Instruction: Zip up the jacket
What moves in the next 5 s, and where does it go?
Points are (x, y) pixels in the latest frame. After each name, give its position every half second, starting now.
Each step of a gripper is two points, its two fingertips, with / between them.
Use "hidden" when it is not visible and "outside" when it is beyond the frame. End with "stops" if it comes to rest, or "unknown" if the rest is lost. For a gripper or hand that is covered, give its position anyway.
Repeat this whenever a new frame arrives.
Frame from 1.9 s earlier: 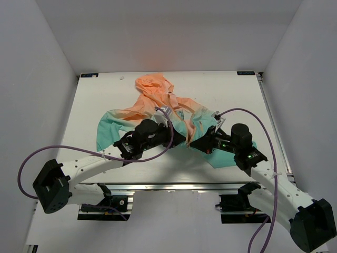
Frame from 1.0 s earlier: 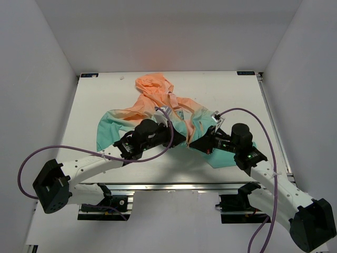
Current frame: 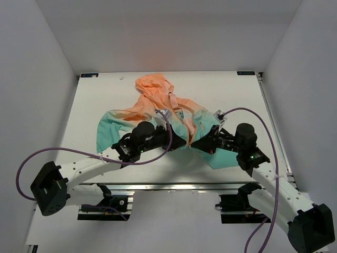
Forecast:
robot's right gripper: (191, 144)/(191, 144) (192, 148)/(192, 148) (191, 147)/(191, 147) (191, 149)/(191, 149) (192, 149)/(192, 149) (191, 147)/(191, 147) (191, 145)/(191, 145) (192, 146)/(192, 146) (193, 151)/(193, 151) stops

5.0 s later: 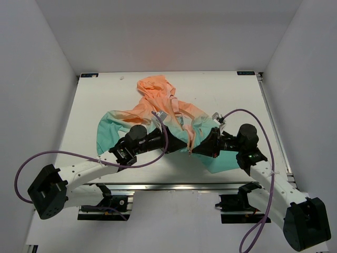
robot's left gripper: (187, 144)/(187, 144) (187, 144)/(187, 144) (187, 143)/(187, 143) (186, 143)/(186, 143) (186, 145)/(186, 145) (185, 145)/(185, 146) (182, 151)/(185, 152) (186, 151)/(188, 153) (187, 152)/(187, 152) (185, 152)/(185, 152) (182, 156)/(182, 156)

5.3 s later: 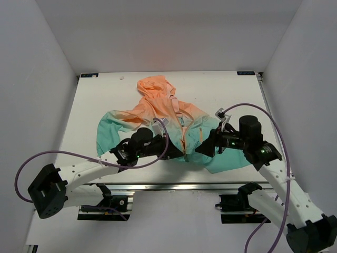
robot's left gripper: (183, 154)/(183, 154) (185, 154)/(185, 154) (186, 153)/(186, 153) (188, 152)/(188, 152) (188, 153)/(188, 153) (187, 153)/(187, 153) (186, 156)/(186, 156) (190, 143)/(190, 143) (192, 144)/(192, 144) (193, 142)/(193, 142) (191, 148)/(191, 148)
robot's right gripper: (195, 149)/(202, 143) (189, 162)/(193, 152) (184, 162)/(188, 154) (182, 158)/(185, 150) (185, 158)/(188, 153) (187, 155)/(187, 155) (188, 154)/(188, 154) (194, 148)/(198, 144) (191, 149)/(196, 145) (194, 143)/(195, 142) (193, 143)/(195, 141)

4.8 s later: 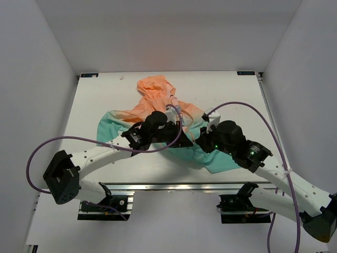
robot's left gripper: (192, 144)/(192, 144) (191, 149)/(191, 149) (189, 150)/(189, 150) (188, 153)/(188, 153) (187, 156)/(187, 156) (185, 156)/(185, 156) (185, 156)/(185, 156) (186, 154)/(186, 154) stops
robot's right gripper: (196, 141)/(197, 140) (191, 147)/(195, 143) (195, 152)/(200, 147) (192, 153)/(197, 147) (188, 154)/(192, 144) (187, 150)/(188, 149) (186, 156)/(190, 145) (192, 155)/(198, 146) (188, 159)/(193, 152) (185, 157)/(190, 152) (186, 156)/(189, 153)

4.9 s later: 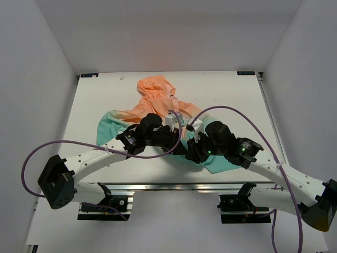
orange and teal hooded jacket: (175, 126) (175, 126) (175, 126) (175, 126) (175, 126) (175, 127) (176, 131) (176, 134) stops
robot's left gripper: (188, 152)/(188, 152) (188, 153)/(188, 153) (188, 154)/(188, 154) (188, 154)/(188, 154) (185, 155)/(185, 155) (180, 163)/(180, 163) (170, 179)/(170, 179) (167, 186)/(167, 186) (164, 190)/(164, 190) (161, 190)/(161, 190) (156, 190)/(160, 188)
robot's right gripper: (186, 156)/(189, 153) (190, 152)/(192, 150) (189, 154)/(190, 153) (190, 152)/(190, 152) (190, 151)/(190, 151) (192, 144)/(192, 144) (191, 133)/(191, 133) (188, 105)/(188, 105) (177, 87)/(177, 87) (177, 72)/(177, 72) (175, 71)/(180, 71)

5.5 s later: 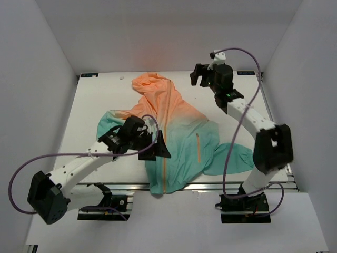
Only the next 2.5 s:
orange and teal hooded jacket: (175, 134) (175, 134) (173, 134) (170, 135) (166, 135) (165, 135)
robot's left gripper: (156, 159)/(170, 156) (134, 129)/(147, 122) (108, 128)/(116, 117) (87, 130)/(87, 130) (75, 136)/(82, 121) (73, 128)/(82, 112)
robot's right gripper: (191, 75)/(206, 74) (196, 136)/(210, 136) (196, 137)/(210, 138) (197, 133)/(210, 134) (202, 117)/(217, 119) (211, 111)/(227, 113)

